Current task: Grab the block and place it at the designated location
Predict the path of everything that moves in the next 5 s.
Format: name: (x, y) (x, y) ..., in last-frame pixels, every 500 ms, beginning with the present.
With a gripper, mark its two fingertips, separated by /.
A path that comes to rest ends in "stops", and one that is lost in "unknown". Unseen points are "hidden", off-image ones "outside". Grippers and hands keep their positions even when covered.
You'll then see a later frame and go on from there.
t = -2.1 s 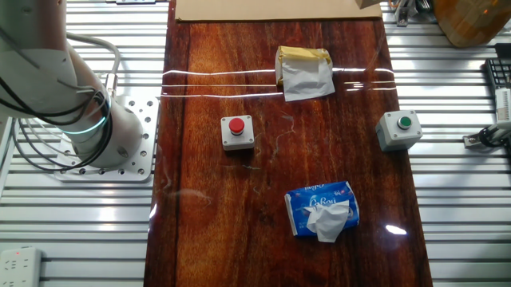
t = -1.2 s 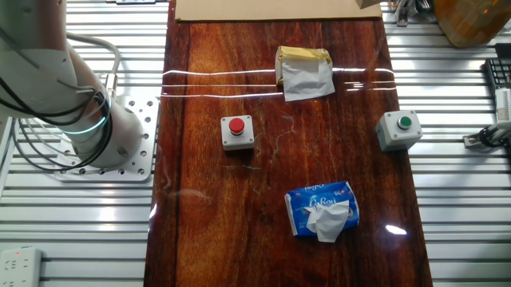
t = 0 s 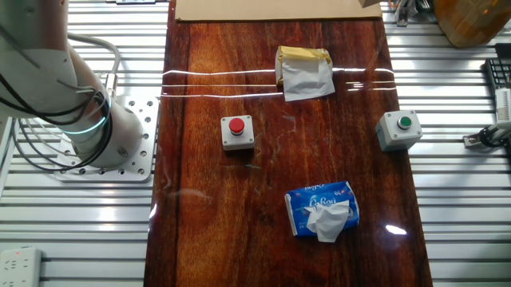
wooden block: (370, 1) (350, 3) (319, 7) (301, 7) (292, 0) hidden hidden hidden hidden hidden hidden
gripper: outside outside/(347, 8) outside/(321, 15) outside/(303, 14) outside outside outside outside outside stops

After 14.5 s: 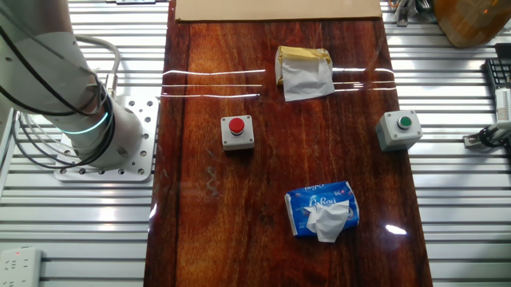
gripper: outside outside outside outside outside outside outside outside outside outside/(263, 16) (260, 3)/(261, 28)

